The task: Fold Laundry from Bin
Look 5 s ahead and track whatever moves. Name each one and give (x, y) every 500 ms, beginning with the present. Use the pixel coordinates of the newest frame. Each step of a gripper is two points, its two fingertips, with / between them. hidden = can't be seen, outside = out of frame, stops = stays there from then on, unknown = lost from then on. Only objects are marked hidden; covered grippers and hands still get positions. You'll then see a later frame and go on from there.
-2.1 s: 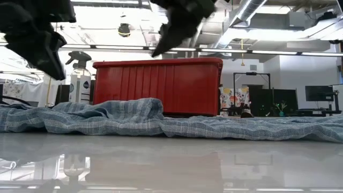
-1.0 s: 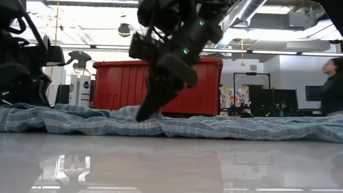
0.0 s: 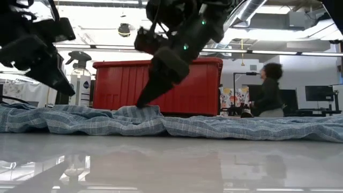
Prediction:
robot's left gripper: (75, 94)/(75, 94) (64, 122)/(64, 122) (63, 116)/(63, 116) (87, 77)/(87, 77) (87, 90)/(87, 90) (88, 89)/(88, 89) (88, 89)/(88, 89) (88, 89)/(88, 89) (98, 63)/(98, 63) (101, 82)/(101, 82) (100, 118)/(100, 118)
robot's right gripper: (134, 103)/(135, 103) (136, 122)/(137, 122) (135, 92)/(135, 92) (107, 77)/(108, 77) (101, 80)/(105, 82) (104, 112)/(108, 111) (108, 113)/(108, 113) (97, 96)/(97, 96) (109, 75)/(109, 75) (121, 110)/(121, 110) (131, 112)/(131, 112)

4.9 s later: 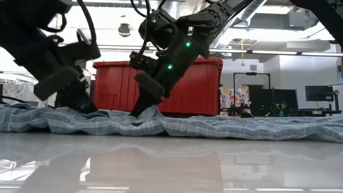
robot's left gripper: (100, 116)/(100, 116) (115, 62)/(115, 62) (125, 84)/(125, 84) (103, 115)/(103, 115) (79, 135)/(79, 135) (75, 137)/(75, 137) (74, 136)/(74, 136) (89, 82)/(89, 82) (75, 119)/(75, 119) (74, 103)/(74, 103) (96, 68)/(96, 68)
robot's right gripper: (130, 114)/(131, 114) (163, 68)/(163, 68) (242, 104)/(242, 104) (248, 123)/(248, 123) (212, 111)/(212, 111) (263, 99)/(263, 99) outside outside outside outside outside

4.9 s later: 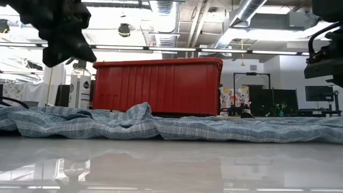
blue plaid garment: (159, 125) (159, 125) (161, 125) (152, 125) (143, 124) (142, 124) (140, 124) stops
robot's left gripper: (96, 61)/(96, 61) (104, 94)/(104, 94) (84, 140)/(84, 140) (57, 136)/(57, 136) (37, 131)/(37, 131) (35, 132)/(35, 132) (30, 117)/(30, 117) (131, 12)/(131, 12) (231, 21)/(231, 21) (295, 71)/(295, 71) (297, 100)/(297, 100)
robot's right gripper: outside outside outside outside (341, 115)/outside (319, 109)/outside (320, 109)/outside (316, 99)/(341, 113) (312, 95)/(336, 111) (318, 102)/(342, 116) (314, 111)/(337, 123)

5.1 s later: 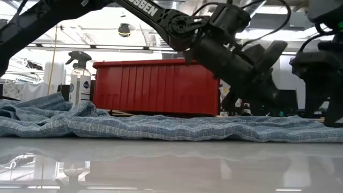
blue plaid garment: (139, 124) (140, 124) (142, 124) (143, 124) (145, 124) (148, 124) (152, 123) (166, 120) (159, 118) (141, 117) (133, 115)
robot's left gripper: (291, 103)/(291, 103) (288, 105)/(288, 105) (283, 109)/(283, 109) (283, 109)/(283, 109) (283, 109)/(283, 109) (283, 101)/(283, 101) (232, 10)/(232, 10) outside outside outside outside
robot's right gripper: (316, 115)/(339, 126) (328, 134)/outside (323, 125)/outside (328, 133)/outside (337, 143)/outside outside (322, 126)/(322, 126) (291, 89)/(292, 89) (238, 75)/(238, 75) (168, 83)/(169, 83) (144, 75)/(145, 76)

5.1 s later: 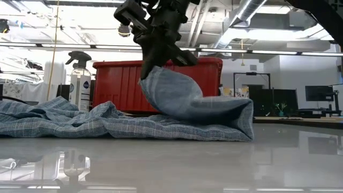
robot's right gripper: (143, 75)/(144, 76) (126, 68)/(139, 77) (176, 56)/(187, 60) (163, 84)/(178, 89) (162, 102)/(177, 106) (170, 104)/(170, 104) (152, 83)/(152, 83) (139, 79)/(140, 80) (123, 86)/(129, 92) (128, 83)/(141, 93) (157, 55)/(173, 68)

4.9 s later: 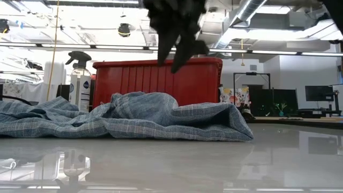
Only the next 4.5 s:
robot's left gripper: outside outside outside outside outside outside outside outside outside (140, 15)/(140, 15)
robot's right gripper: (160, 59)/(173, 70) (165, 89)/(183, 97) (156, 99)/(175, 108) (156, 95)/(157, 96) (123, 62)/(127, 68) (116, 57)/(127, 72) (205, 53)/(217, 61) (223, 80)/(241, 96) (209, 88)/(227, 103) (196, 114)/(215, 130)

